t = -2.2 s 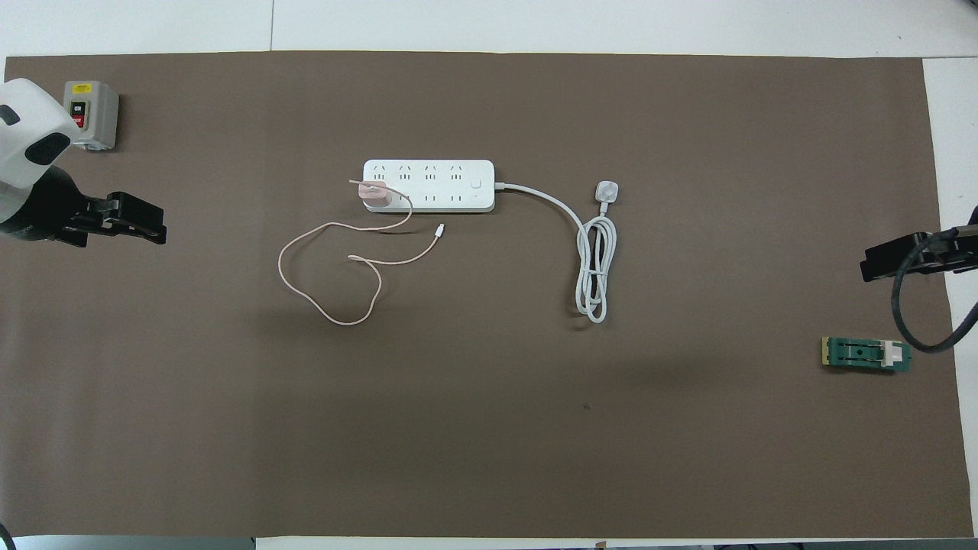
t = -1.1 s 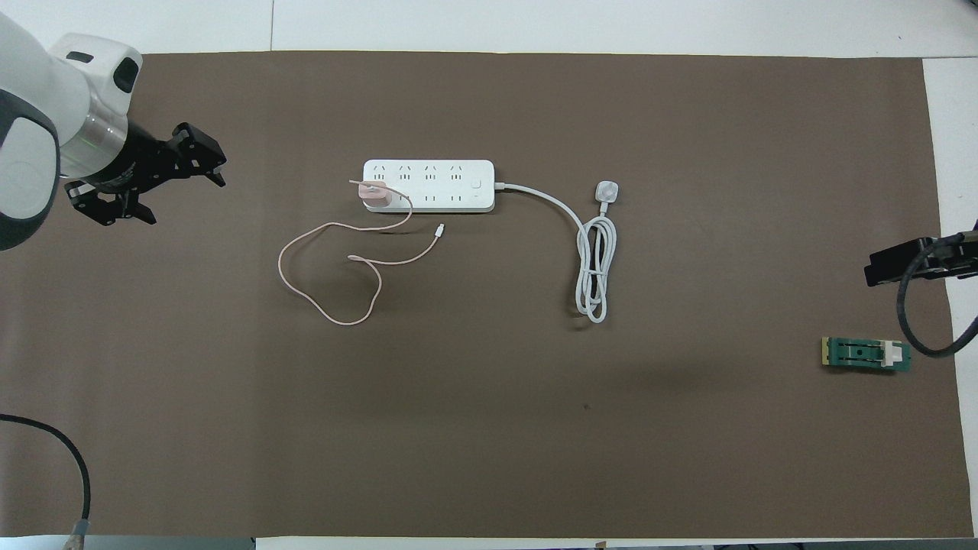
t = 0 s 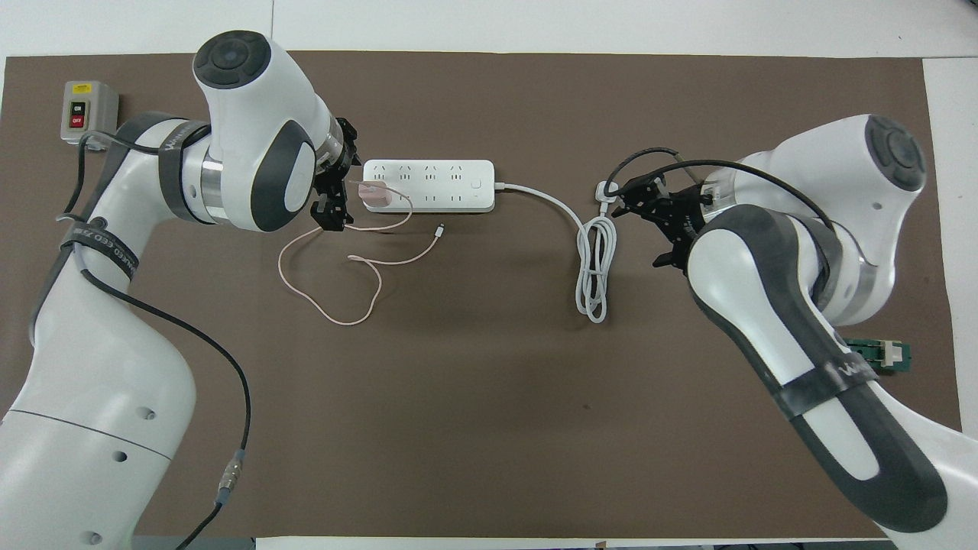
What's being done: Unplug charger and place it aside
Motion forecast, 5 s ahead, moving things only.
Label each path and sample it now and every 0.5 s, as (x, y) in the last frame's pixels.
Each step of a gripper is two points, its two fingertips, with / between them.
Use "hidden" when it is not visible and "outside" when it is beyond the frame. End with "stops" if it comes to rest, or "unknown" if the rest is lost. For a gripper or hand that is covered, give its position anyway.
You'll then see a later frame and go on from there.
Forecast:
robot's left gripper: (352, 163)/(344, 217) (369, 168)/(369, 220) (365, 166)/(371, 217) (366, 167)/(372, 218) (370, 182)/(373, 206) stops
robot's right gripper: (659, 258)/(621, 213) (556, 225)/(542, 169) (506, 213)/(503, 161) (478, 191)/(479, 140) (469, 196)/(469, 146) (473, 189)/(472, 139) (464, 194)/(464, 144) (470, 195)/(468, 146) (473, 202)/(468, 153) (472, 208)/(464, 158) (471, 210)/(464, 163)

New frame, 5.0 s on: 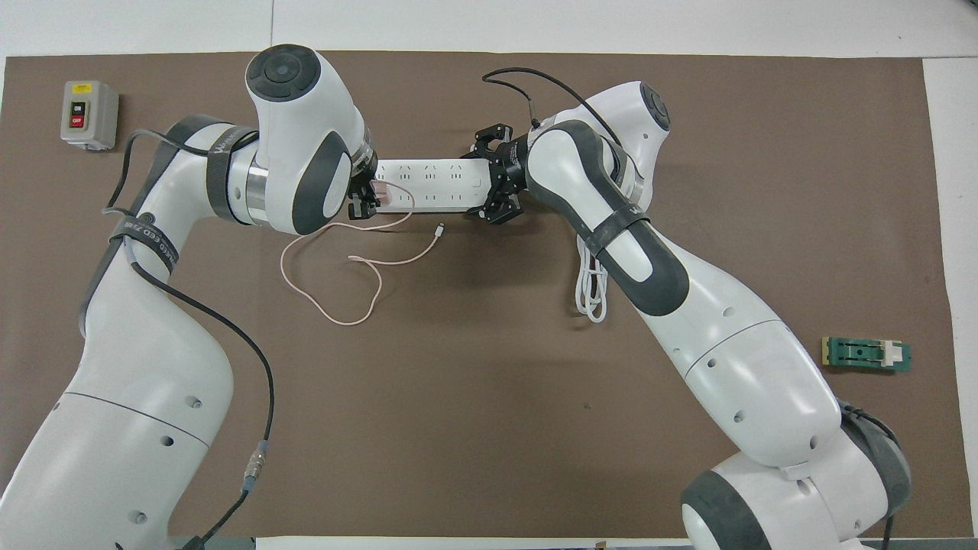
pink charger with cable: (373, 192) (368, 189) (345, 174) (324, 185) (239, 192) (179, 214) (166, 244) (174, 268) (194, 282) (193, 293) (193, 293)
robot's left gripper: (371, 184)/(372, 202) (371, 184)/(371, 202) (337, 165)/(337, 184) (324, 177)/(314, 194) (252, 182)/(233, 192) (185, 208)/(164, 210) (178, 236)/(158, 234) (186, 266)/(168, 263) (205, 268)/(151, 263) (207, 263)/(152, 262) (214, 236)/(156, 249)
robot's right gripper: (471, 210)/(464, 163) (470, 210)/(464, 163) (470, 210)/(464, 163) (466, 211)/(459, 162) (465, 211)/(459, 162) (487, 207)/(482, 157) (527, 183)/(525, 130) (588, 172)/(582, 114) (667, 189)/(640, 131) (772, 195)/(716, 156) (869, 174)/(797, 166)

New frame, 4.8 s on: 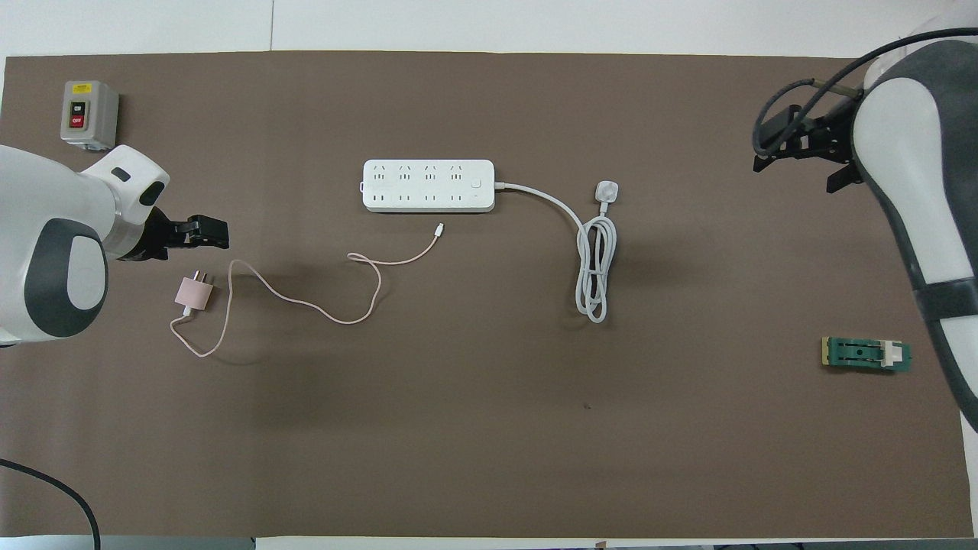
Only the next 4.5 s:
robot's left gripper: (221, 240)/(164, 251) (186, 227)/(121, 243) (186, 236)/(117, 249) (181, 244)/(109, 256) (160, 245)/(83, 256) (154, 242)/(77, 254) (146, 246)/(68, 255) (154, 247)/(76, 254) stops
robot's right gripper: (832, 182)/(765, 164) (926, 182)/(847, 181) (950, 251)/(867, 254) (945, 242)/(861, 248) (944, 243)/(860, 248) (944, 243)/(861, 248) (936, 243)/(855, 247) stops

